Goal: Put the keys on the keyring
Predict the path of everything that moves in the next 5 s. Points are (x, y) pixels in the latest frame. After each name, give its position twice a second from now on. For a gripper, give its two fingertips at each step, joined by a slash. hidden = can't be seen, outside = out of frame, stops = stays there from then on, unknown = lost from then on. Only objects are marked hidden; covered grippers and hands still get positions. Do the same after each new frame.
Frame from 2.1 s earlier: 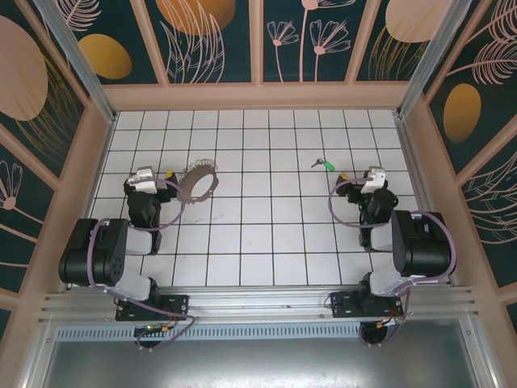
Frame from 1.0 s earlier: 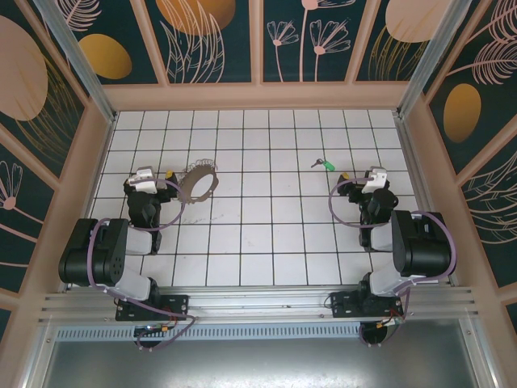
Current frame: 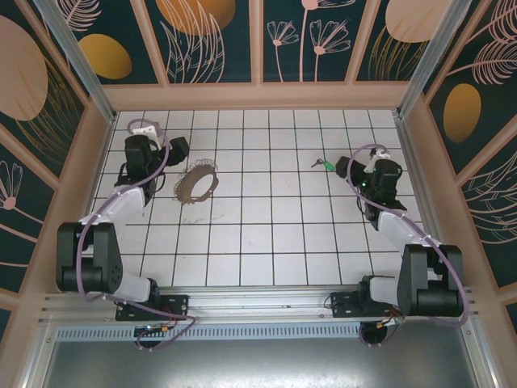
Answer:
robot's left gripper: (164, 146)/(182, 141) (203, 167)/(214, 164) (204, 175)/(213, 173) (206, 173)/(214, 171) (210, 172)/(218, 171) (212, 171)/(219, 170) (205, 169)/(213, 168) (208, 169)/(216, 168) (214, 171)/(221, 170) (213, 170)/(221, 168) (207, 170)/(216, 170)
robot's right gripper: (343, 159)/(361, 167) (301, 168)/(318, 173) (292, 173)/(307, 178) stops

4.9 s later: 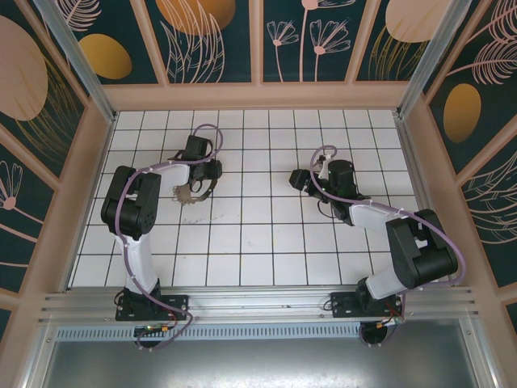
large metal ring with keyrings: (195, 183) (195, 183) (195, 183) (195, 183) (195, 183) (197, 182) (208, 175) (249, 151) (259, 142) (259, 141) (270, 143)
robot's left gripper: (208, 170)/(217, 170) (210, 164)/(220, 165) (209, 166)/(217, 168) (208, 170)/(215, 172) (208, 170)/(215, 172) (211, 169)/(212, 169) (222, 158)/(222, 158) (243, 135)/(243, 135) (260, 120)/(260, 120) (266, 119)/(266, 119) (271, 119)/(271, 119)
robot's right gripper: (292, 175)/(306, 181) (291, 176)/(305, 181) (291, 175)/(305, 180) (291, 176)/(305, 181) (291, 177)/(305, 182) (291, 176)/(306, 181) (291, 165)/(306, 170) (290, 147)/(303, 150) (296, 136)/(305, 136) (293, 129)/(297, 128) (287, 119)/(288, 118)

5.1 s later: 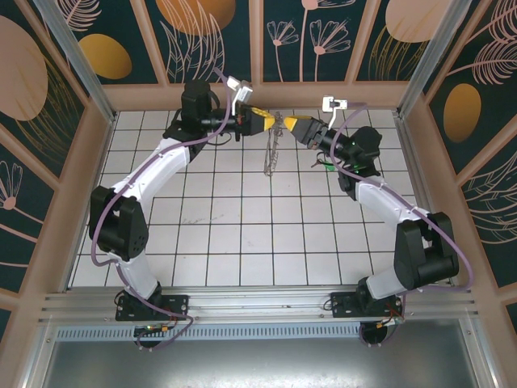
large metal ring with keyrings: (273, 144) (276, 148) (276, 148) (274, 147) (278, 148) (278, 151) (277, 151) (278, 151) (278, 150) (279, 151) (281, 159)
robot's left gripper: (272, 120)/(272, 120) (277, 122)/(277, 122) (278, 123)/(278, 123) (277, 121)/(277, 122) (277, 122)/(277, 122) (278, 125)/(278, 125) (278, 125)/(278, 125) (278, 124)/(279, 127) (279, 125)/(279, 126) stops

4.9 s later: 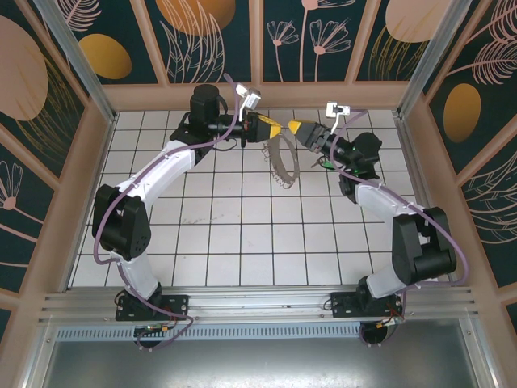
large metal ring with keyrings: (281, 159) (281, 158) (284, 151) (281, 154) (293, 145) (298, 137) (307, 126) (300, 123) (293, 120) (292, 123) (290, 126)
robot's left gripper: (278, 128)/(278, 128) (279, 129)/(279, 129) (279, 129)/(279, 129) (279, 126)/(279, 127) (267, 94)/(273, 104) (271, 88)/(276, 94) (269, 82)/(272, 86) (278, 84)/(279, 90) (283, 84)/(283, 91) (288, 87)/(287, 94) (289, 89)/(288, 95)
robot's right gripper: (290, 122)/(292, 122) (291, 124)/(292, 123) (285, 128)/(285, 127) (284, 128)/(284, 128) (298, 118)/(298, 118) (307, 107)/(307, 107) (317, 96)/(317, 96) (302, 91)/(302, 91) (299, 92)/(299, 92) stops

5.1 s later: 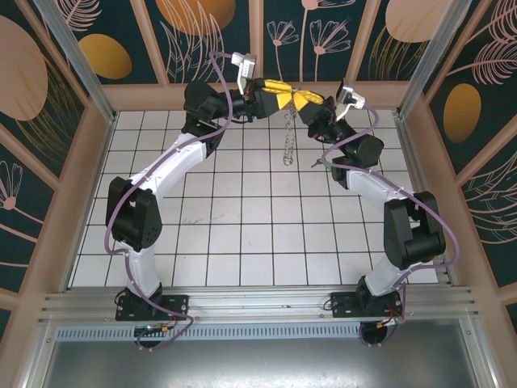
large metal ring with keyrings: (290, 127) (289, 126) (290, 125) (290, 124) (288, 124) (287, 126) (289, 129) (290, 132) (280, 139) (281, 143) (279, 145)
robot's left gripper: (290, 89)/(289, 95) (290, 92)/(290, 94) (290, 92)/(290, 95) (291, 93)/(290, 96) (291, 93)/(291, 96) (291, 93)/(291, 97) (291, 94)/(291, 94) (291, 102)/(291, 102) (281, 111)/(281, 111) (277, 118)/(277, 118) (277, 119)/(277, 119)
robot's right gripper: (297, 93)/(297, 93) (297, 93)/(297, 93) (297, 93)/(297, 93) (298, 92)/(298, 92) (298, 92)/(298, 92) (297, 92)/(297, 92) (298, 92)/(298, 92) (328, 86)/(330, 80) (332, 98)/(339, 104) (323, 139)/(330, 143) (318, 153)/(324, 155)

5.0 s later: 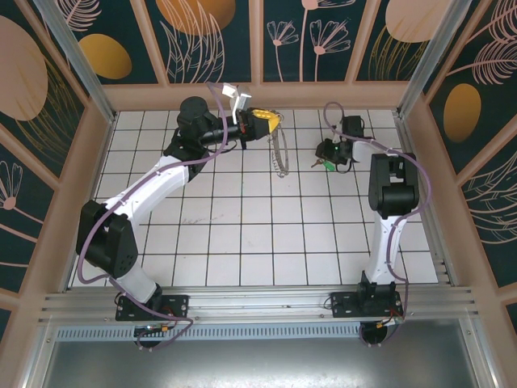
large metal ring with keyrings: (279, 145) (275, 145) (277, 145) (276, 145) (276, 145) (279, 144) (286, 139) (285, 140) (287, 140) (286, 135) (283, 126)
key with green tag: (323, 165) (322, 165) (319, 168) (319, 168) (320, 155) (322, 135) (321, 126) stops
robot's left gripper: (277, 119)/(277, 119) (277, 119)/(277, 119) (277, 118)/(277, 118) (277, 118)/(277, 118) (277, 119)/(277, 119) (276, 115)/(276, 115) (285, 109)/(285, 109) (285, 111)/(285, 111) (286, 109)/(286, 109) (284, 100)/(284, 100) (281, 94)/(281, 94)
robot's right gripper: (318, 153)/(324, 155) (318, 157)/(324, 159) (319, 161)/(324, 163) (320, 162)/(323, 163) (323, 160)/(323, 160) (329, 127)/(329, 127) (326, 116)/(326, 116) stops

